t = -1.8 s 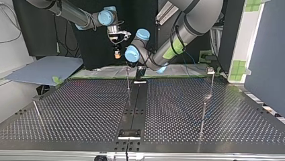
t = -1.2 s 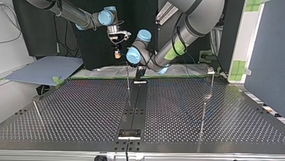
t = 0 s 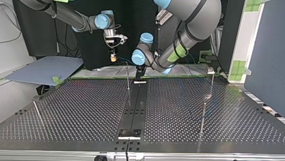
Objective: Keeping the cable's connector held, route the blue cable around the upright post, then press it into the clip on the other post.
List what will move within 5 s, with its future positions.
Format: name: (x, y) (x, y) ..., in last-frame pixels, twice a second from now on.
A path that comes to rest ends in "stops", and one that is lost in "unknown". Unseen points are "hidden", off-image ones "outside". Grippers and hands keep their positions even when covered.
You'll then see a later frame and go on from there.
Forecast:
blue cable: (182, 85) (181, 85) (180, 85) (178, 84) (176, 84) (173, 83) (172, 82) (171, 82) stops
robot's left gripper: (139, 70) (137, 75) (137, 77) (139, 74) (138, 75) (137, 77) (135, 76) (137, 76) (137, 82) (139, 83) (141, 82)
robot's right gripper: (114, 58) (111, 61) (107, 62) (107, 63) (104, 66) (100, 67) (97, 68) (95, 70) (93, 72) (91, 74) (92, 78)

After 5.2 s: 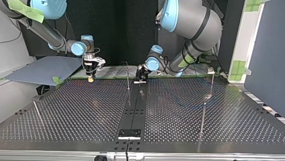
robot's left gripper: (140, 81) (142, 80) (134, 73) (135, 73) (132, 71) (132, 70) (131, 70) (129, 69) stops

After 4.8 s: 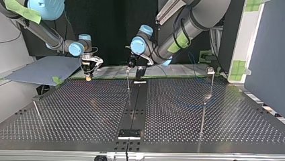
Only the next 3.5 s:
robot's left gripper: (128, 68) (130, 68) (134, 66) (138, 59) (144, 51) stops

